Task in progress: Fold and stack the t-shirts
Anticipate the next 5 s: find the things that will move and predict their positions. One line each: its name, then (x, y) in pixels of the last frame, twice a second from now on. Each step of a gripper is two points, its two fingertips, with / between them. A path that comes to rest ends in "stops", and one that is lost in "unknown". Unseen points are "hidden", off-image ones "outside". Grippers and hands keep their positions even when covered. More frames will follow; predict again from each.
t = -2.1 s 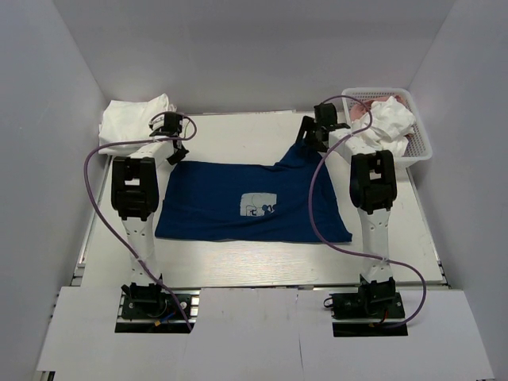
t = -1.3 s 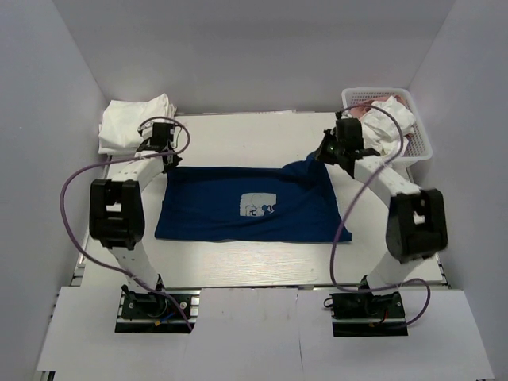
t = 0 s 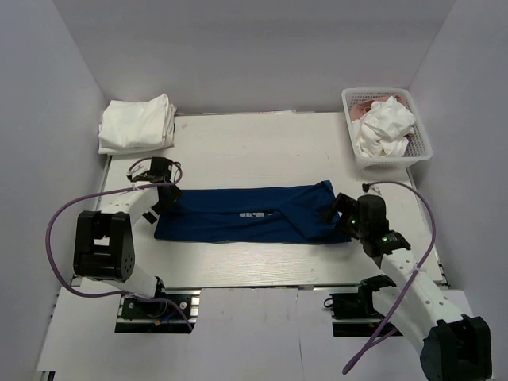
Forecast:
navy blue t-shirt: (254, 214) (254, 214) (253, 214) (252, 212) (251, 210) (246, 212) (245, 212) (245, 200) (244, 191) (242, 193) (254, 190)
robot's left gripper: (155, 218)/(173, 201) (169, 204)/(187, 187) (170, 204)/(188, 188) (169, 204)/(187, 188) (164, 207)/(181, 191) (159, 213)/(176, 197) (178, 202)/(198, 188) (179, 221)/(201, 209) (210, 224)/(233, 216) (192, 234)/(216, 227) (219, 230)/(242, 231)
robot's right gripper: (320, 214)/(339, 223) (323, 182)/(339, 186) (328, 190)/(338, 190) (326, 191)/(328, 191) (334, 178)/(334, 178) (315, 174)/(331, 178) (288, 189)/(308, 190) (279, 186)/(300, 190) (268, 149)/(287, 152) (268, 158)/(287, 158) (263, 157)/(281, 160)

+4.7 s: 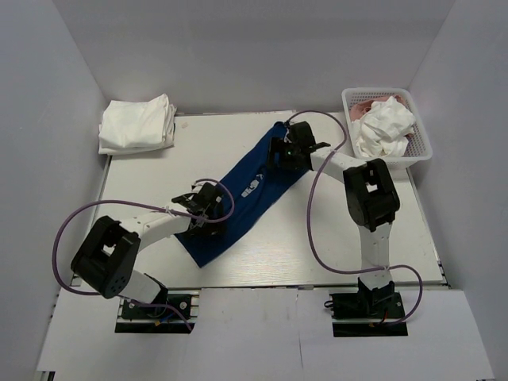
navy blue t-shirt: (242, 194) (266, 186) (274, 184) (275, 184) (276, 184) (278, 188) (278, 195) (280, 182) (282, 171) (281, 167) (281, 167)
robot's left gripper: (196, 236)/(221, 234) (257, 237)/(277, 241) (247, 240)/(271, 245) (210, 240)/(235, 236) (226, 237)/(243, 235) (243, 245)/(243, 245) (239, 257)/(239, 257) (257, 199)/(257, 199) (263, 168)/(263, 168) (264, 158)/(264, 158) (235, 163)/(258, 158)
robot's right gripper: (266, 165)/(285, 167) (267, 139)/(284, 144) (275, 142)/(293, 144) (269, 227)/(291, 223) (271, 261)/(292, 251) (279, 255)/(279, 255) (278, 270)/(278, 270) (287, 221)/(287, 221) (293, 185)/(293, 185) (293, 173)/(293, 173) (279, 167)/(301, 167)

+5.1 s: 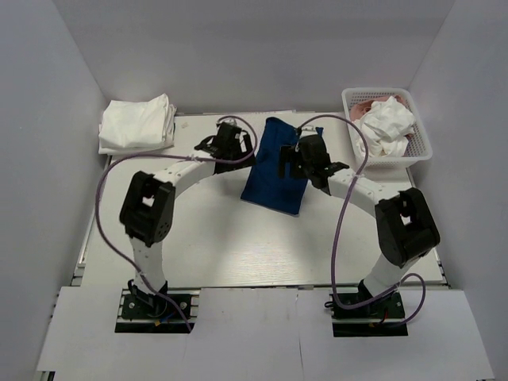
navy blue t-shirt: (281, 167) (282, 167) (282, 167) (279, 173) (274, 182) (273, 185) (272, 182) (273, 178) (272, 177) (271, 177) (269, 179)
robot's left gripper: (231, 168)/(254, 163) (231, 194)/(251, 190) (245, 193)/(250, 192) (249, 200)/(249, 200) (250, 201)/(250, 201) (250, 170)/(250, 170) (250, 152)/(250, 152) (243, 153)/(262, 148) (240, 156)/(261, 152) (242, 187)/(262, 184) (231, 190)/(253, 187)
robot's right gripper: (277, 170)/(298, 168) (278, 206)/(298, 206) (284, 209)/(298, 210) (293, 212)/(293, 212) (296, 205)/(296, 205) (301, 184)/(301, 184) (303, 167)/(303, 167) (290, 157)/(309, 163) (283, 155)/(301, 159) (279, 185)/(294, 191) (282, 185)/(299, 187)

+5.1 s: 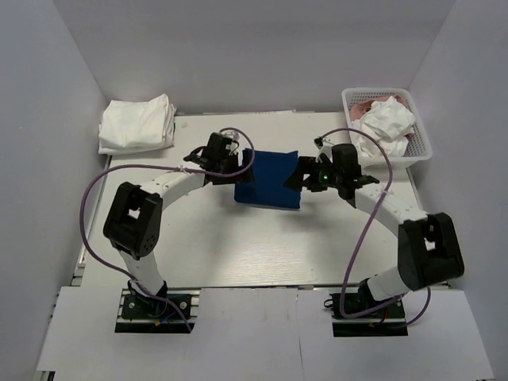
navy blue t-shirt: (268, 179) (268, 179) (258, 173) (238, 162) (186, 140) (172, 117) (168, 111) (162, 99) (155, 112) (145, 117) (142, 116)
robot's left gripper: (231, 182)/(253, 180) (230, 180)/(251, 179) (249, 177)/(249, 177) (221, 148)/(221, 148) (166, 122)/(166, 122) (152, 98)/(152, 98) (148, 95)/(148, 95) (142, 86)/(142, 86) (129, 99)/(129, 99) (112, 116)/(112, 116) (94, 114)/(118, 112)
robot's right gripper: (284, 184)/(301, 183) (291, 191)/(309, 189) (301, 199)/(321, 197) (310, 203)/(332, 201) (311, 206)/(334, 205) (309, 211)/(331, 210) (308, 209)/(329, 209) (308, 210)/(329, 210) (306, 209)/(328, 209) (304, 206)/(325, 206) (303, 204)/(325, 205)

